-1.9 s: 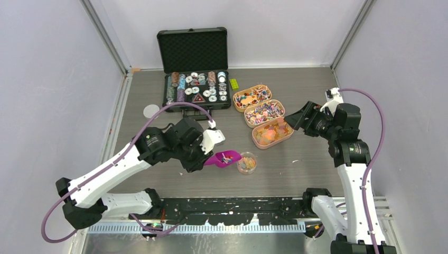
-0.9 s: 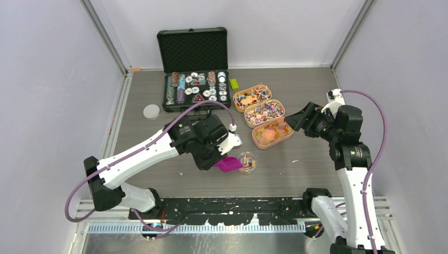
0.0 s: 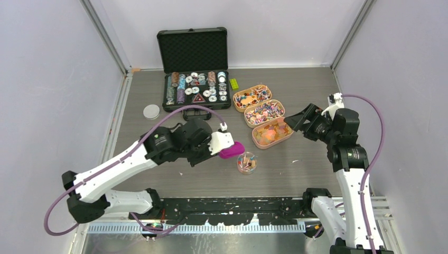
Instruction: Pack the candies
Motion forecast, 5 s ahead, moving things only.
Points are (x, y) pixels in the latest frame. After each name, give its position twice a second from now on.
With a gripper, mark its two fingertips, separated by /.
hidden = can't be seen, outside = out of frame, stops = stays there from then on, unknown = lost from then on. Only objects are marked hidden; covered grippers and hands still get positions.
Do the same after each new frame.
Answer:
magenta plastic scoop: (224, 151) (232, 129) (234, 101) (228, 101) (225, 101) (230, 99) (234, 97) (236, 97) (240, 97) stops
robot's left gripper: (203, 152)/(205, 158) (211, 132)/(213, 137) (218, 102)/(220, 106) (214, 102)/(216, 106) (213, 99)/(214, 103) (218, 96)/(219, 101) (221, 95)/(222, 99) (224, 96)/(225, 100) (226, 98)/(228, 102) stops
robot's right gripper: (286, 119)/(298, 125) (286, 108)/(297, 117) (284, 97)/(295, 107) (285, 95)/(295, 103) (279, 91)/(286, 96) (271, 89)/(277, 91) (271, 93)/(275, 95) (269, 93)/(272, 95) stops

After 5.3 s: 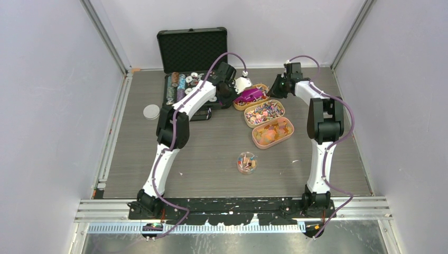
magenta plastic scoop: (243, 97) (240, 95) (234, 95) (228, 96) (234, 100) (237, 100) (239, 98) (242, 97) (241, 96) (239, 96) (235, 96)
robot's left gripper: (228, 101)/(230, 104) (226, 98)/(228, 101) (219, 95)/(220, 99) (215, 94)/(216, 99) (219, 95)/(220, 100) (223, 96)/(223, 101) (226, 97)/(227, 102) (226, 100)/(227, 104) (226, 100)/(227, 104) (224, 100)/(226, 104) (221, 100)/(223, 104)

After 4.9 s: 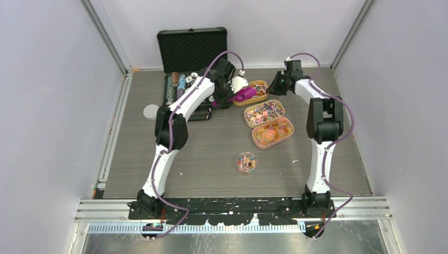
magenta plastic scoop: (236, 96) (233, 96) (234, 96) (236, 95) (236, 114) (231, 143) (230, 156) (229, 165) (229, 159) (227, 139) (232, 127)
robot's left gripper: (221, 101)/(223, 105) (217, 100)/(219, 104) (216, 100)/(218, 104) (215, 99)/(218, 102) (222, 126)/(224, 130) (210, 151)/(213, 156) (211, 160)/(215, 165) (212, 169)/(216, 174) (214, 165)/(217, 170) (210, 148)/(214, 152) (215, 140)/(219, 144)
robot's right gripper: (266, 91)/(268, 92) (270, 89)/(272, 90) (268, 88)/(273, 90) (269, 77)/(278, 81) (275, 89)/(284, 94) (280, 107)/(293, 111) (281, 113)/(294, 117) (282, 116)/(295, 119) (277, 116)/(289, 118) (259, 127)/(269, 117) (244, 137)/(252, 116)

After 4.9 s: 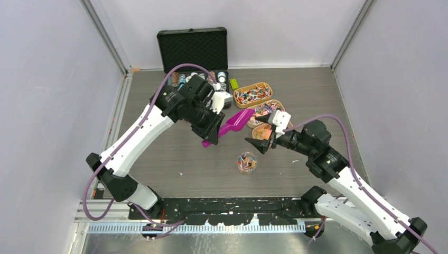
magenta plastic scoop: (230, 126) (236, 130) (236, 130) (234, 127) (234, 123) (233, 116) (229, 99) (234, 90) (233, 89) (236, 88) (239, 88)
robot's left gripper: (213, 139)/(217, 142) (219, 143)/(223, 146) (215, 138)/(218, 141) (199, 113)/(213, 123) (208, 113)/(218, 119) (216, 110)/(220, 112) (223, 93)/(226, 96) (230, 82)/(232, 86) (230, 82)/(232, 86) (233, 84)/(234, 88) (235, 83)/(236, 88)
robot's right gripper: (245, 137)/(254, 118) (232, 143)/(235, 121) (223, 133)/(223, 129) (217, 126)/(219, 121) (216, 121)/(219, 115) (219, 123)/(229, 107) (256, 94)/(270, 87) (273, 79)/(282, 80) (273, 87)/(279, 89) (271, 90)/(276, 92) (271, 90)/(276, 92)

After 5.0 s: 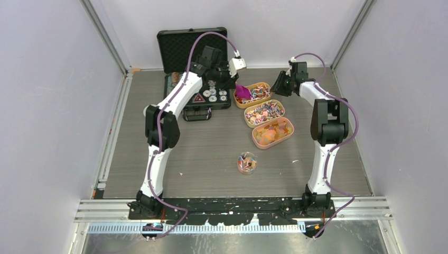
magenta plastic scoop: (239, 88) (238, 92) (238, 94) (238, 95) (237, 95) (237, 94) (236, 91) (234, 92) (231, 95) (228, 97) (224, 129)
robot's left gripper: (235, 83)/(236, 88) (233, 92)/(234, 96) (232, 94)/(233, 98) (229, 96)/(231, 100) (228, 97)/(230, 101) (226, 97)/(228, 101) (223, 96)/(225, 100) (221, 90)/(223, 93) (212, 80)/(215, 84) (209, 100)/(212, 103) (206, 138)/(209, 143)
robot's right gripper: (271, 90)/(276, 92) (271, 89)/(275, 92) (272, 92)/(276, 94) (275, 90)/(279, 92) (275, 90)/(279, 92) (275, 90)/(279, 92) (276, 88)/(279, 90) (276, 84)/(284, 89) (281, 84)/(292, 91) (288, 104)/(301, 110) (291, 117)/(304, 125)

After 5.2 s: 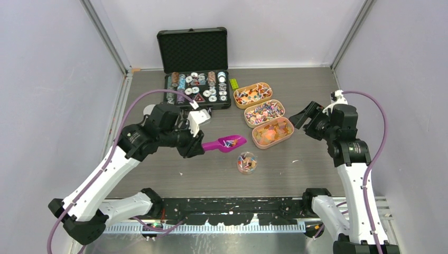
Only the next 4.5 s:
magenta plastic scoop: (222, 145) (222, 155) (223, 163) (223, 160) (221, 160) (220, 156) (219, 147) (218, 138) (216, 135) (214, 135)
robot's left gripper: (202, 146)/(204, 151) (203, 157)/(206, 161) (208, 161)/(210, 165) (209, 157)/(211, 162) (207, 156)/(209, 161) (202, 157)/(203, 163) (199, 139)/(201, 145) (205, 135)/(207, 139) (199, 131)/(204, 141) (185, 109)/(201, 122)

